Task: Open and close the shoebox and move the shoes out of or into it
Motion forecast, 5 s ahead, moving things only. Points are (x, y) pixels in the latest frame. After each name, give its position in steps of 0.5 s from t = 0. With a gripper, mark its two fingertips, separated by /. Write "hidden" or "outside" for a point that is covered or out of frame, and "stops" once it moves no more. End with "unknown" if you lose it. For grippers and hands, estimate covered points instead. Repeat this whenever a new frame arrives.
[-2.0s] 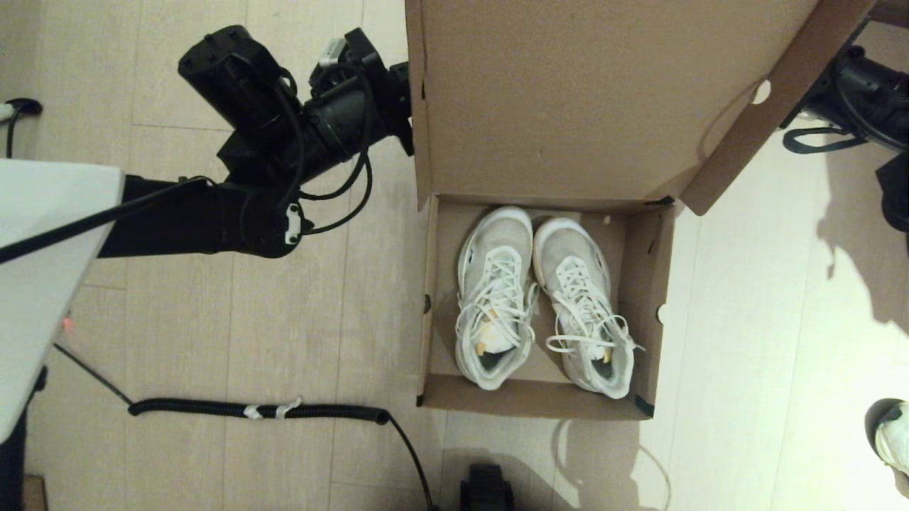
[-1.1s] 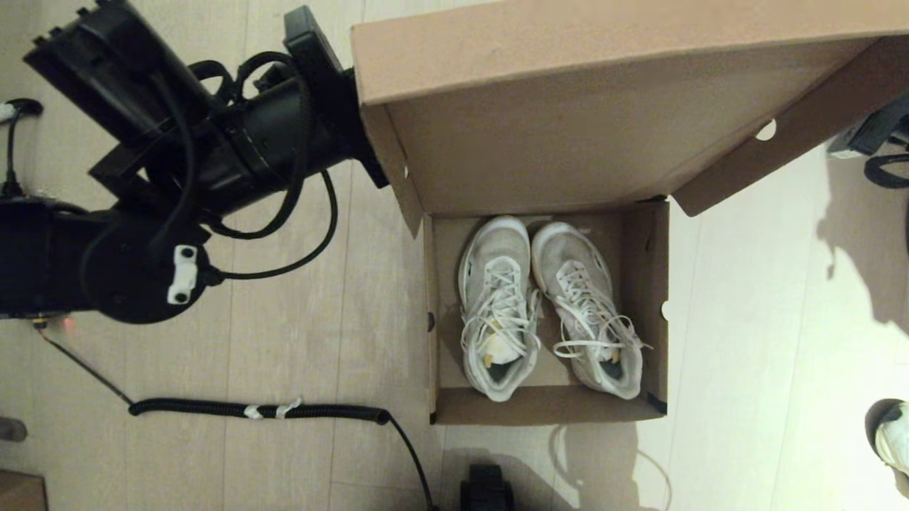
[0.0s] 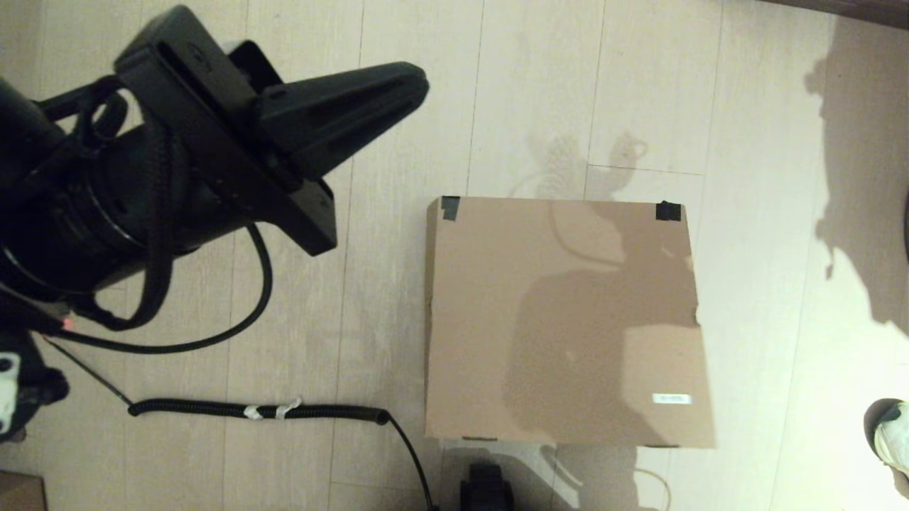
brown cardboard shoebox: (565, 322) (559, 314) (558, 314) (558, 314) (558, 314) (558, 314) (558, 314) (542, 308) (540, 283) (539, 255) (541, 253)
robot's left gripper: (424, 109)/(422, 103) (381, 203)/(381, 199) (376, 326)/(378, 326) (363, 353)/(365, 354) (382, 318)/(384, 319) (386, 299)/(388, 300) (397, 304)/(399, 305) (412, 290)/(414, 291) (427, 257)/(428, 257) (411, 230)/(412, 230) (344, 259)/(347, 259)
robot's right gripper: outside outside outside outside (820, 292)/(823, 293) (734, 287)/(736, 287) (688, 307)/(690, 308) (643, 298)/(645, 298) (632, 276)/(633, 276) (646, 237)/(648, 237) (715, 242)/(717, 243)

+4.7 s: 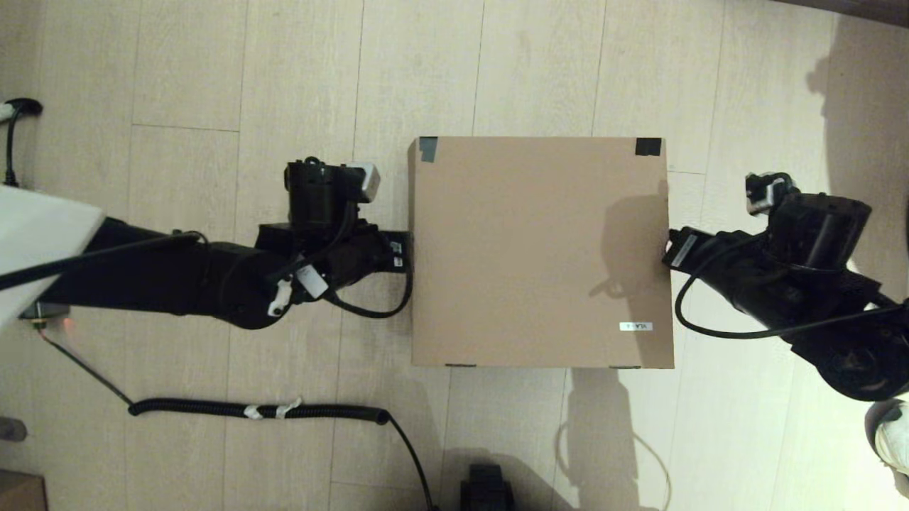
brown cardboard shoebox: (541, 253) (541, 253) (541, 253) (541, 253) (541, 253) (541, 253) (541, 253) (541, 253) (544, 254) (560, 256) (572, 233)
robot's left gripper: (388, 241)/(390, 242) (293, 266)/(295, 266) (181, 325)/(184, 324) (272, 286)/(274, 285) (356, 246)/(357, 245) (379, 275)/(380, 274) (389, 286)/(390, 285) (401, 292)/(402, 291) (410, 290)/(411, 289) (396, 272)/(396, 270) (387, 206)/(388, 205)
robot's right gripper: (669, 233)/(671, 234) (765, 253)/(767, 253) (846, 305)/(849, 306) (761, 278)/(763, 279) (707, 273)/(708, 275) (691, 287)/(692, 288) (678, 286)/(679, 287) (662, 299)/(663, 300) (658, 298)/(659, 300) (682, 286)/(682, 287) (732, 208)/(732, 211)

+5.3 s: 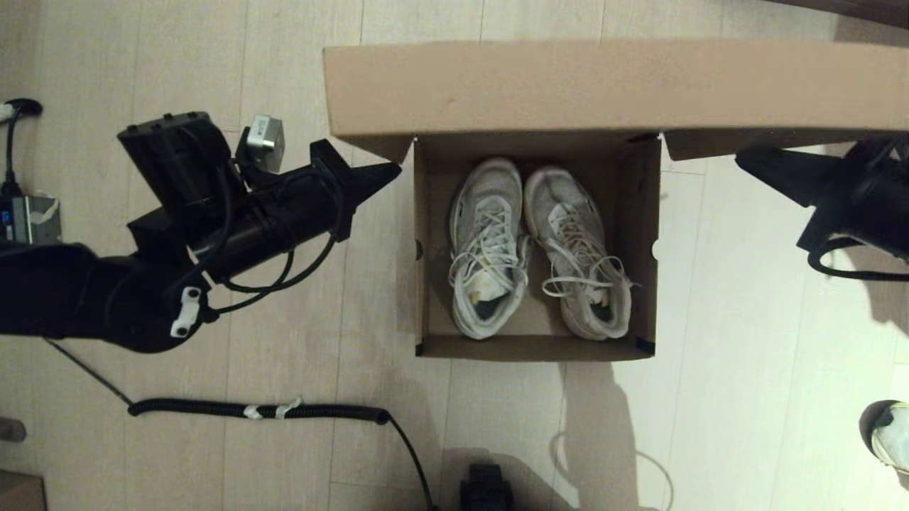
brown cardboard shoebox: (571, 194) (559, 174) (551, 172) (543, 174) (538, 175) stops
robot's left gripper: (393, 178)/(393, 176) (393, 175)/(393, 173) (394, 197)/(394, 196) (407, 244)/(408, 243) (358, 283)/(360, 283) (349, 287)/(352, 287) (344, 284)/(346, 284) (346, 294)/(348, 295) (394, 319)/(396, 319) (410, 334)/(412, 335) (411, 332)/(413, 333)
robot's right gripper: (742, 154)/(741, 156) (726, 119)/(726, 122) (721, 123)/(720, 125) (692, 211)/(693, 213) (666, 280)/(680, 281) (593, 321)/(633, 312) (542, 331)/(591, 316) (534, 346)/(585, 330) (516, 333)/(566, 316) (499, 323)/(555, 302) (504, 312)/(562, 292)

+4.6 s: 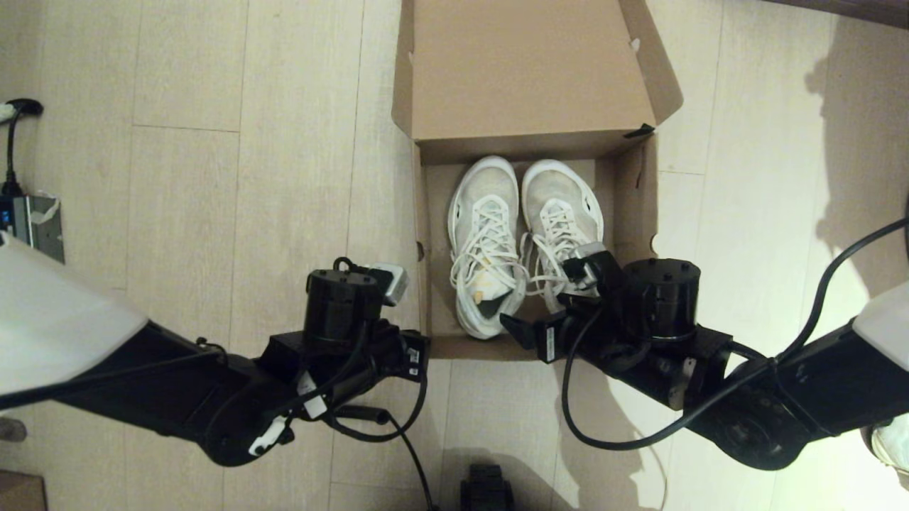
brown cardboard shoebox: (535, 173) (535, 174) (535, 174) (537, 171) (539, 164) (540, 157) stops
white sneaker: (487, 247) (485, 249) (482, 252) (495, 241) (518, 222) (541, 204) (627, 152) (713, 143) (761, 198) (746, 208) (721, 211)
white sneaker: (567, 248) (560, 250) (554, 252) (568, 241) (598, 221) (627, 201) (730, 158) (821, 154) (856, 206) (827, 219) (787, 226)
robot's left gripper: (410, 334)/(412, 335) (411, 331)/(413, 331) (410, 332)/(412, 332) (409, 329)/(411, 330) (407, 325)/(409, 325) (398, 343)/(400, 344) (398, 354)/(400, 355) (387, 354)/(389, 355) stops
robot's right gripper: (498, 319)/(554, 299) (503, 310)/(562, 290) (517, 306)/(546, 297) (529, 302)/(538, 299) (553, 268)/(563, 266) (597, 211)/(607, 209) (711, 151)/(723, 152) (864, 106)/(877, 108) (884, 195)/(897, 196) (833, 204)/(845, 205) (780, 229)/(790, 231)

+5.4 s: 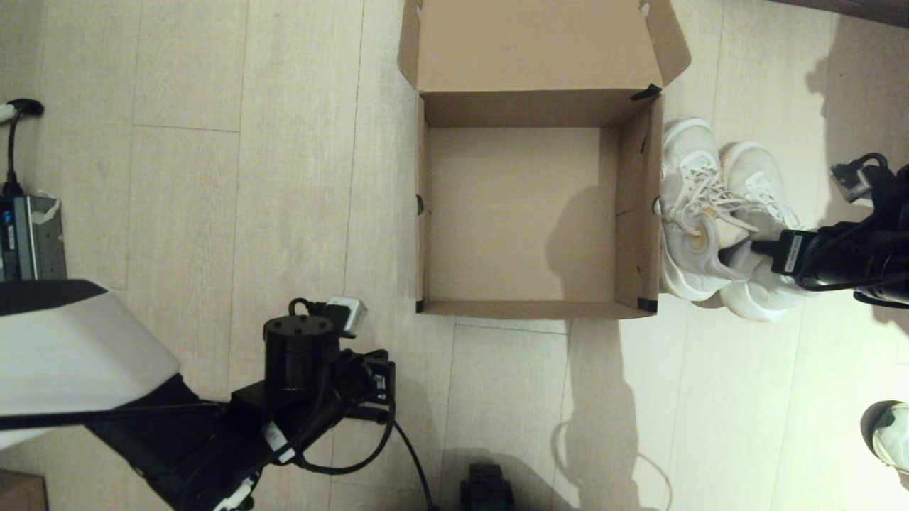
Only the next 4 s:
white sneaker: (756, 231) (751, 236) (742, 261) (736, 271) stops
robot's left gripper: (378, 358)/(380, 359) (366, 353)/(368, 353) (340, 355)/(342, 356) (259, 327)/(261, 327) (66, 416)/(70, 416) outside outside outside outside
robot's right gripper: (754, 244)/(763, 245) (756, 236)/(765, 238) (743, 269)/(780, 275) (819, 245)/(886, 255) outside outside outside outside outside

